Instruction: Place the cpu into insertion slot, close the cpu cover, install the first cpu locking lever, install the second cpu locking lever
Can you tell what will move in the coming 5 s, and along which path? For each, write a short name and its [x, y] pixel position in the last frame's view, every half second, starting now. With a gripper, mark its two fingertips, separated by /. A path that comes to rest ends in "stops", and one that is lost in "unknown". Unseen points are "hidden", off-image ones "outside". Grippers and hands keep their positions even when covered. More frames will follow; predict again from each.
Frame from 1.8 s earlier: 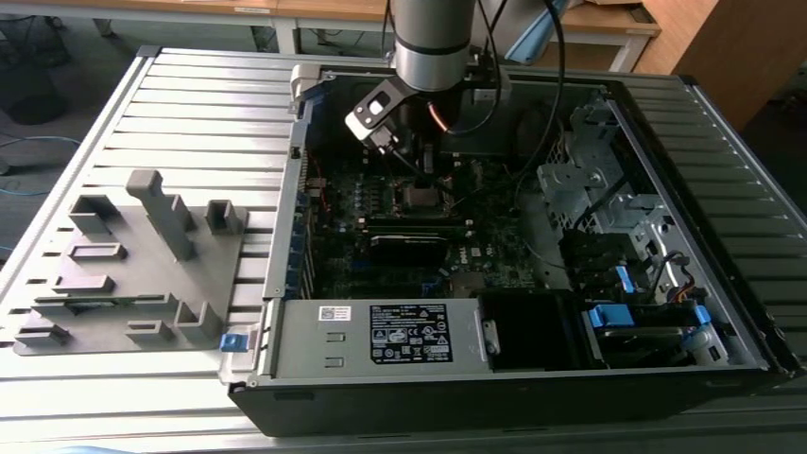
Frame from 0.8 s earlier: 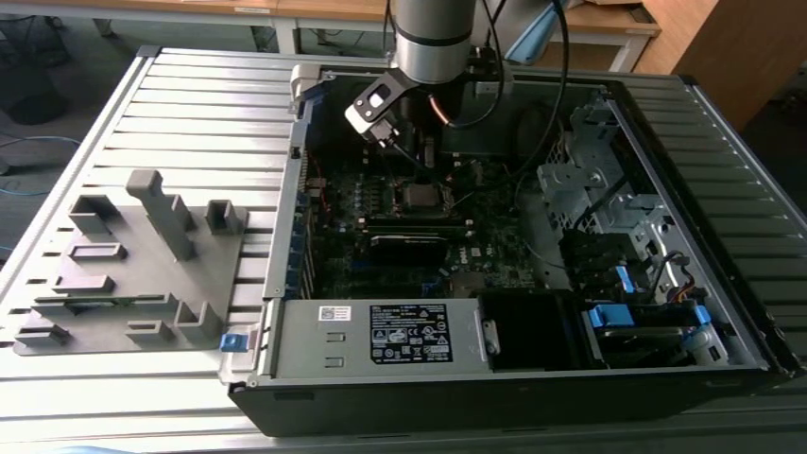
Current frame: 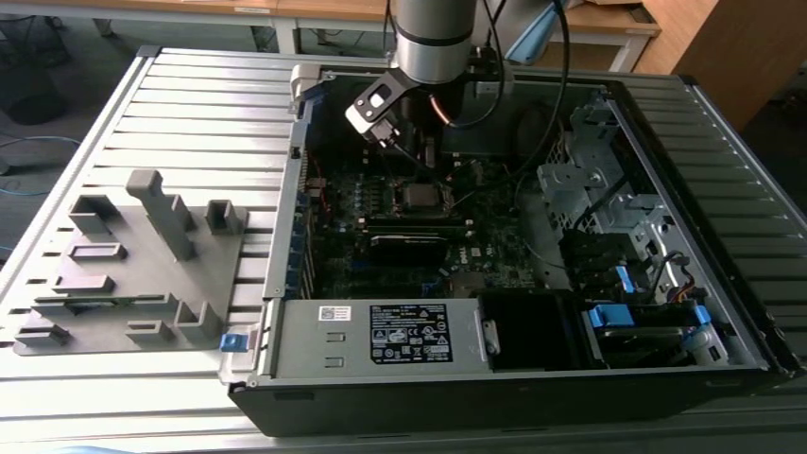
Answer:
gripper: [427, 180]/[427, 179] [427, 177]/[427, 177] [428, 176]/[428, 176] [428, 176]/[428, 176] [428, 175]/[428, 175] [428, 170]/[428, 170] [429, 166]/[429, 165] stops

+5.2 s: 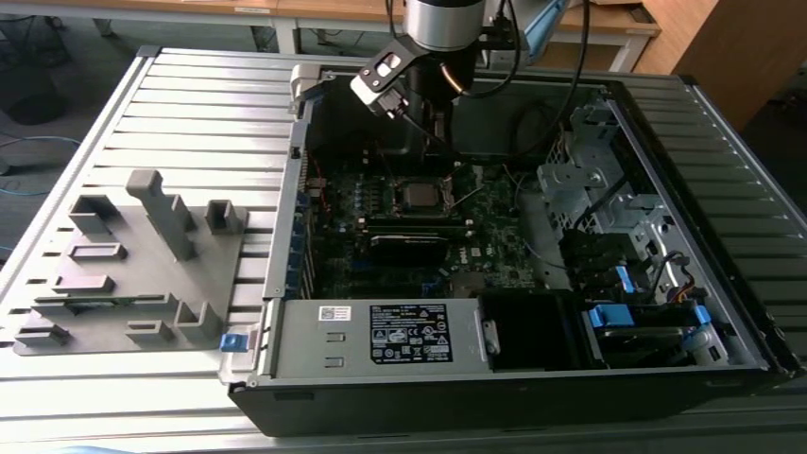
gripper: [433, 163]/[433, 163] [434, 163]/[433, 162] [434, 162]/[434, 162] [436, 162]/[436, 161] [440, 162]/[440, 161] [445, 162]/[445, 161] [449, 162]/[449, 161] [453, 162]/[453, 161] [456, 162]/[456, 161] [462, 161]/[462, 161] [469, 161]/[469, 161]

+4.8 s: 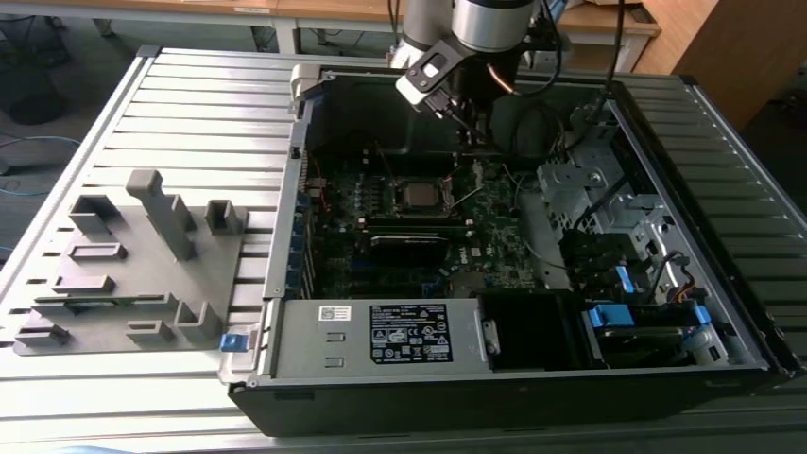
gripper: [466, 161]/[466, 161] [474, 161]/[474, 161] [484, 162]/[484, 161] [492, 162]/[492, 161] stops

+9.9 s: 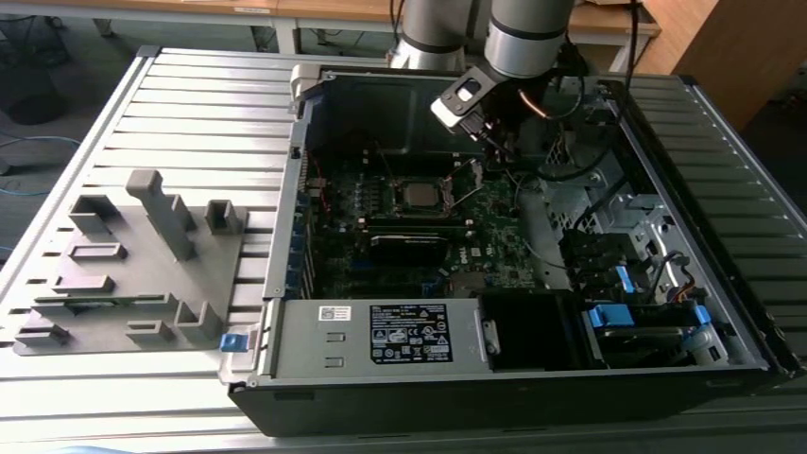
metal CPU socket cover: [463, 184] [460, 183] [458, 182] [455, 180] [452, 179] [449, 179] [444, 179] [427, 192] stops
gripper: [488, 173]/[488, 173] [483, 174]/[483, 173] [479, 174]/[479, 174] [473, 174]/[473, 174] [468, 174]/[468, 174] [463, 175]/[463, 174] [458, 175]/[458, 175] [454, 175]/[454, 175] stops

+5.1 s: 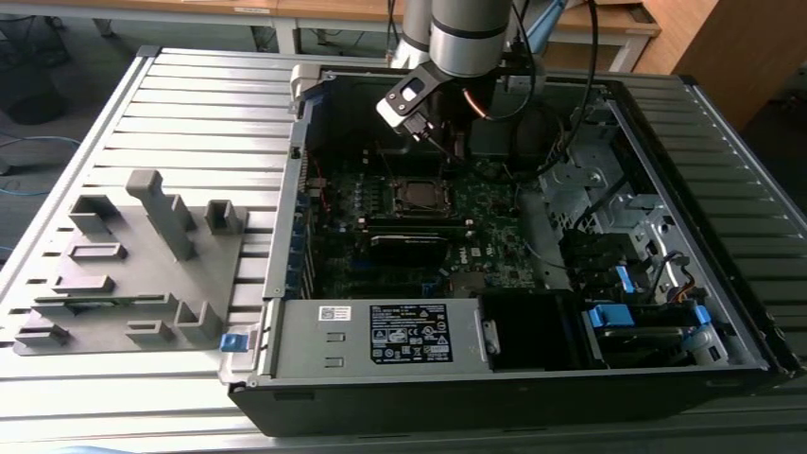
gripper: [449, 175]/[449, 175] [447, 175]/[447, 175] [440, 176]/[440, 176] [440, 176]/[440, 176] [440, 176]/[440, 176] [439, 176]/[439, 176] stops

